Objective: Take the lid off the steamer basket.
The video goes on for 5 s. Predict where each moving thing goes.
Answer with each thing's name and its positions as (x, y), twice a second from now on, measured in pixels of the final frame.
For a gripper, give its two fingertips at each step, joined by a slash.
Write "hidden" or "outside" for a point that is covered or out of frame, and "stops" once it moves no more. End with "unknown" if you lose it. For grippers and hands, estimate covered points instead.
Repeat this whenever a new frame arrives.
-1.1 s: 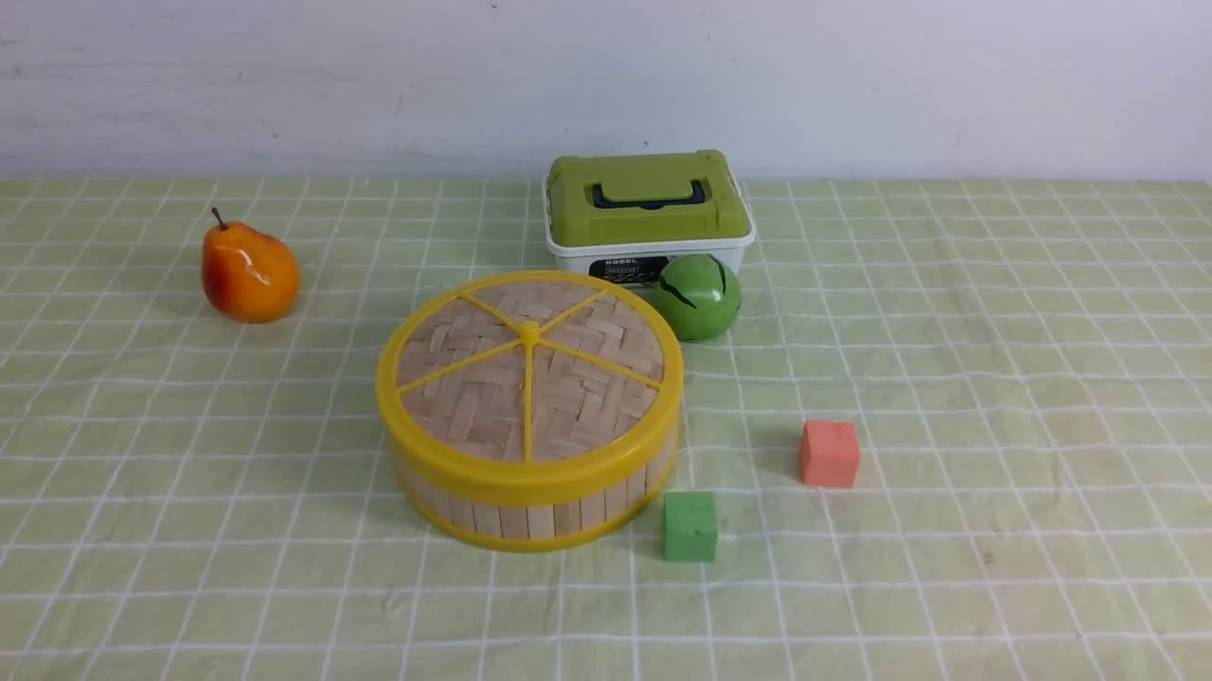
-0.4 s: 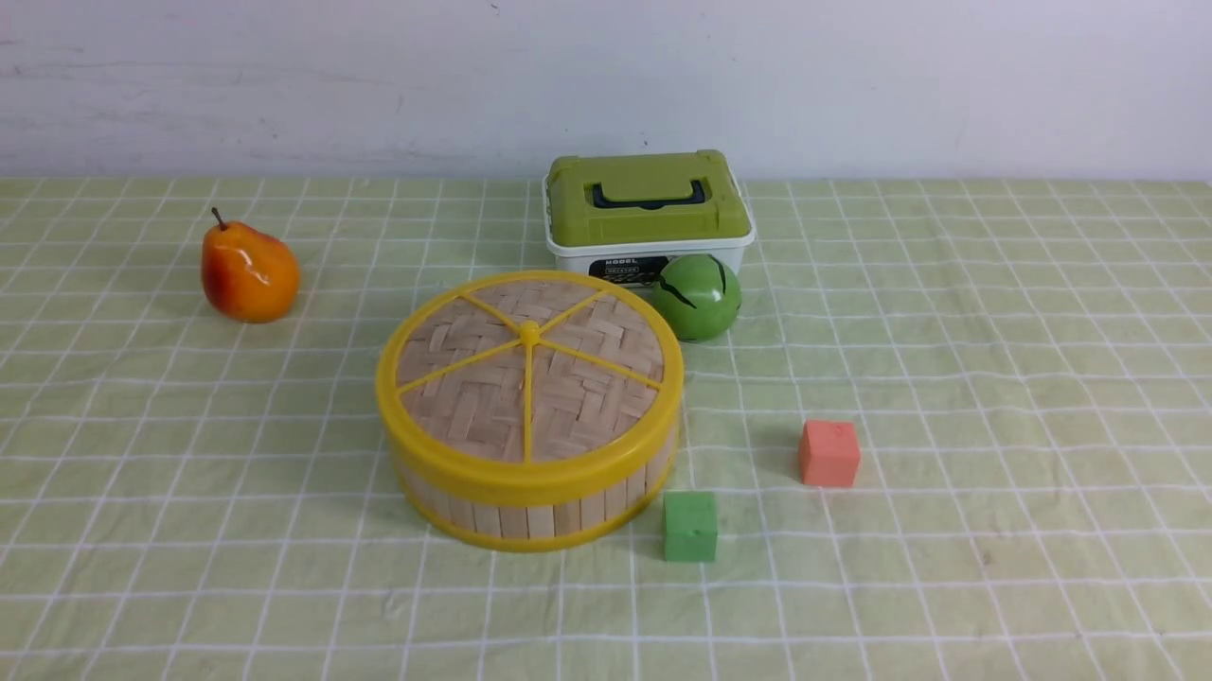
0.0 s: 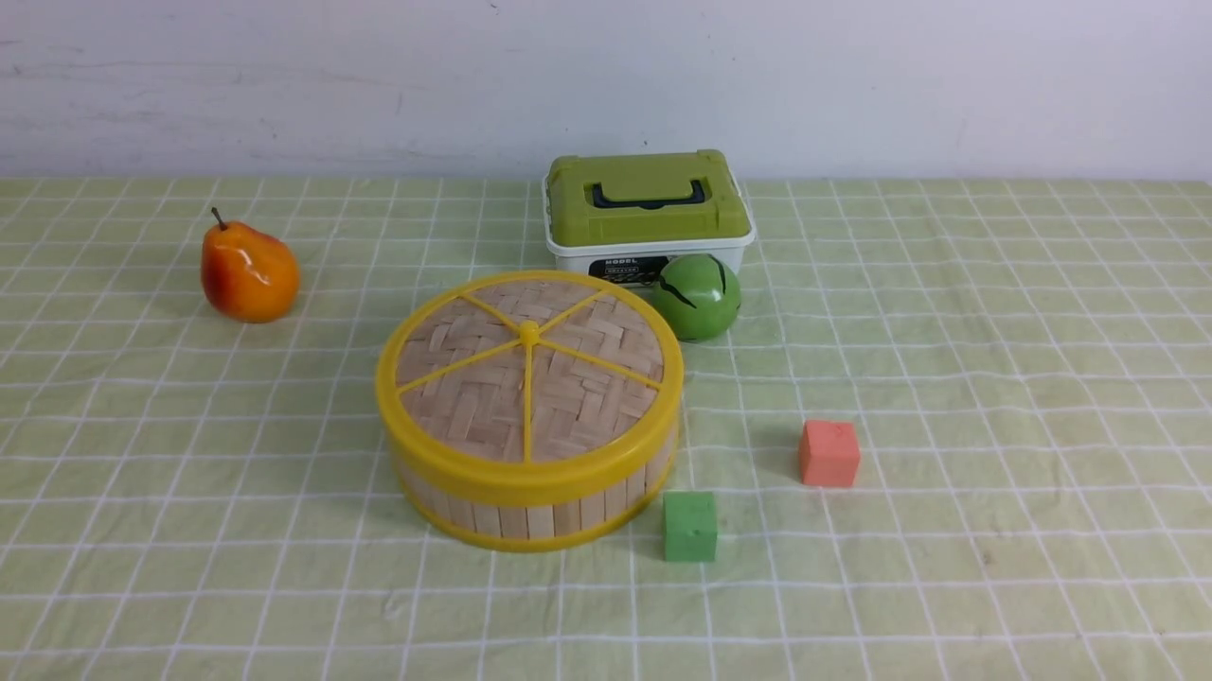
yellow-rimmed woven steamer lid: (530, 382) (530, 382) (530, 382) (530, 382) (530, 382) (530, 382) (530, 382) (530, 382) (529, 384) (387, 366) (195, 342)
robot's left gripper: outside outside outside outside outside (350, 197)/(350, 197) (509, 276)/(530, 281) (515, 306)/(561, 319) (514, 324)/(543, 333) (521, 307)/(538, 311) (186, 72)/(212, 76)

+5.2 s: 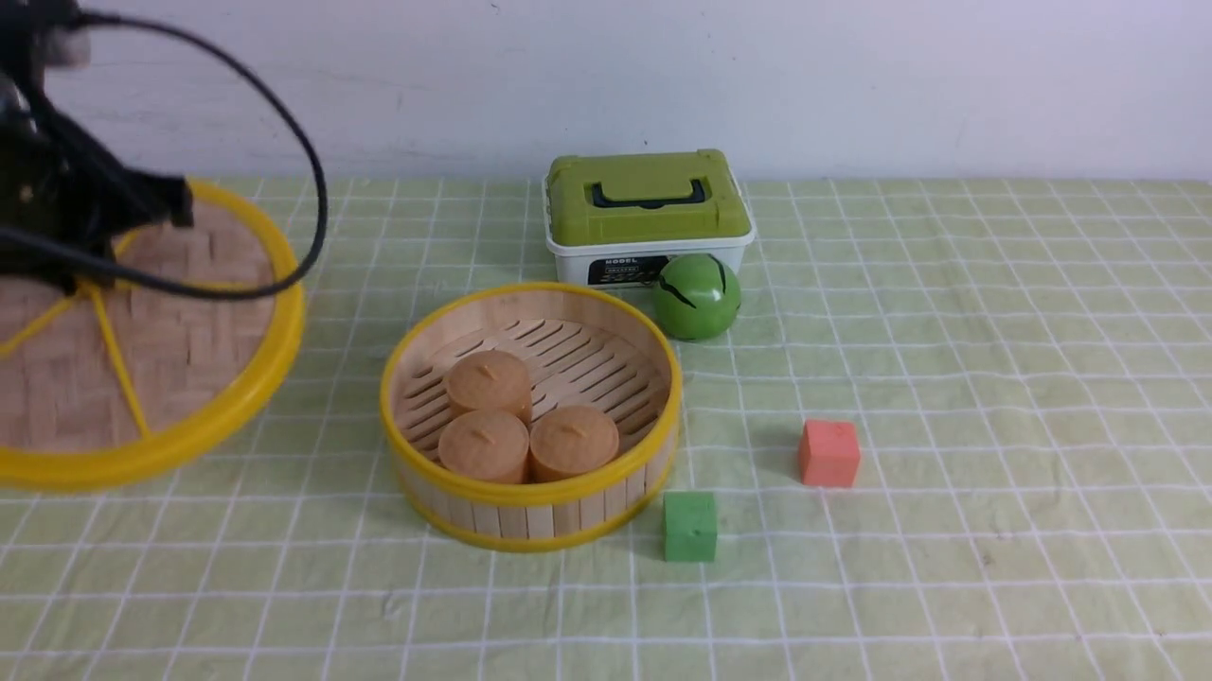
yellow-rimmed woven steamer lid: (106, 331) (212, 450) stops
robot's left gripper: (80, 273)/(104, 272) (191, 408)/(215, 403) (65, 123)/(80, 118) outside (77, 543)/(77, 543) outside outside outside stops

